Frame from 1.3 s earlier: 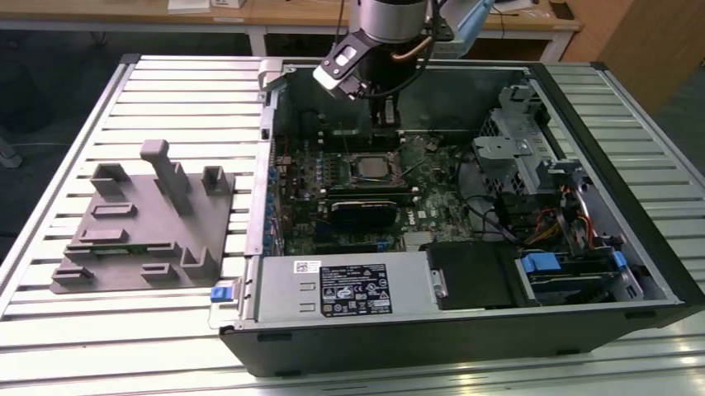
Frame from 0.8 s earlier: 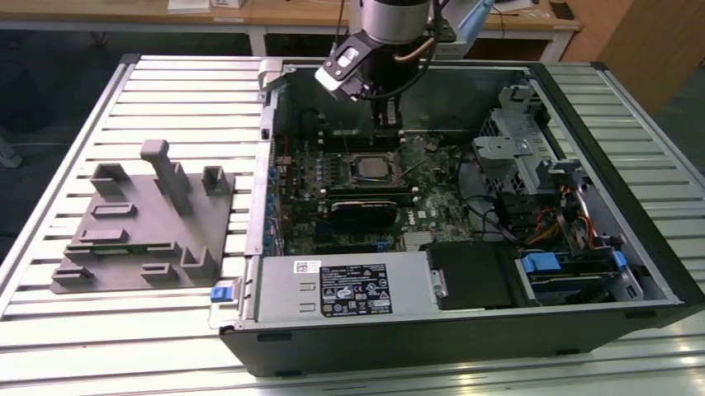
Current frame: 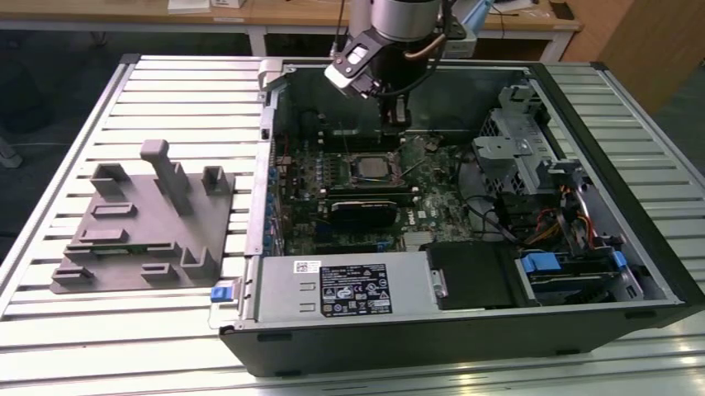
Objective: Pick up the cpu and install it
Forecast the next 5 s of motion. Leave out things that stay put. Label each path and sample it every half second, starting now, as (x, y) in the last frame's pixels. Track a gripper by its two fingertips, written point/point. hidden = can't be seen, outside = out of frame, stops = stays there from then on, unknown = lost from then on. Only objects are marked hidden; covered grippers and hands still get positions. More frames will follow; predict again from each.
gripper: (385, 148)/(385, 148) (386, 146)/(386, 146) (392, 146)/(392, 146) (398, 146)/(398, 146) (400, 147)/(400, 147) (403, 149)/(403, 148) (407, 149)/(406, 149) (410, 149)/(410, 149) (412, 150)/(412, 149) (416, 150)/(416, 150) (420, 150)/(420, 149)

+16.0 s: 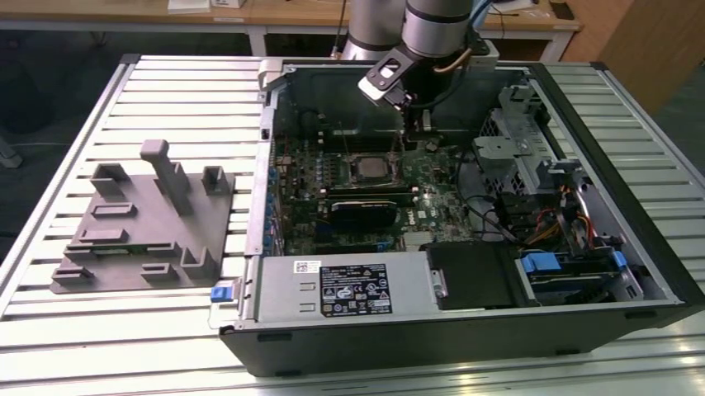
metal CPU socket load plate: (397, 152) (393, 152) (384, 156) (372, 167) stops
gripper: (407, 154)/(407, 154) (404, 154)/(404, 154) (402, 154)/(402, 154) (400, 154)/(400, 154) (396, 155)/(396, 154) (392, 155)/(392, 155) (391, 155)/(391, 155) (389, 155)/(389, 155) (385, 155)/(385, 155) (381, 156)/(381, 156) (378, 157)/(378, 156)

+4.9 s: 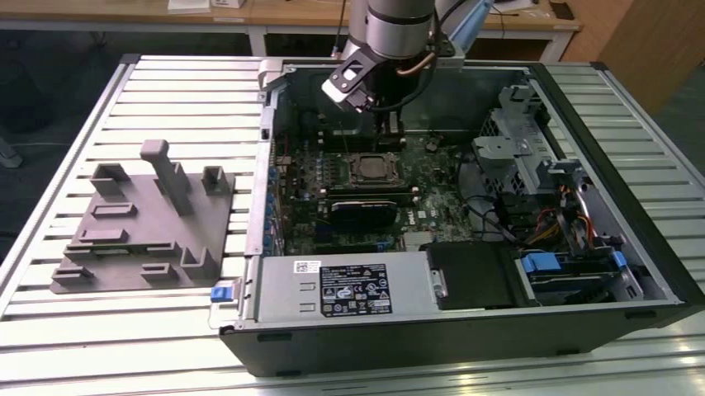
gripper: (379, 156)/(379, 156) (374, 157)/(374, 157) (374, 158)/(373, 158) (374, 159)/(374, 159) (374, 160)/(374, 159) (374, 160)/(374, 159) (374, 159)/(374, 159) (374, 158)/(374, 157) (376, 151)/(375, 151) (377, 141)/(377, 141) (379, 133)/(379, 133)

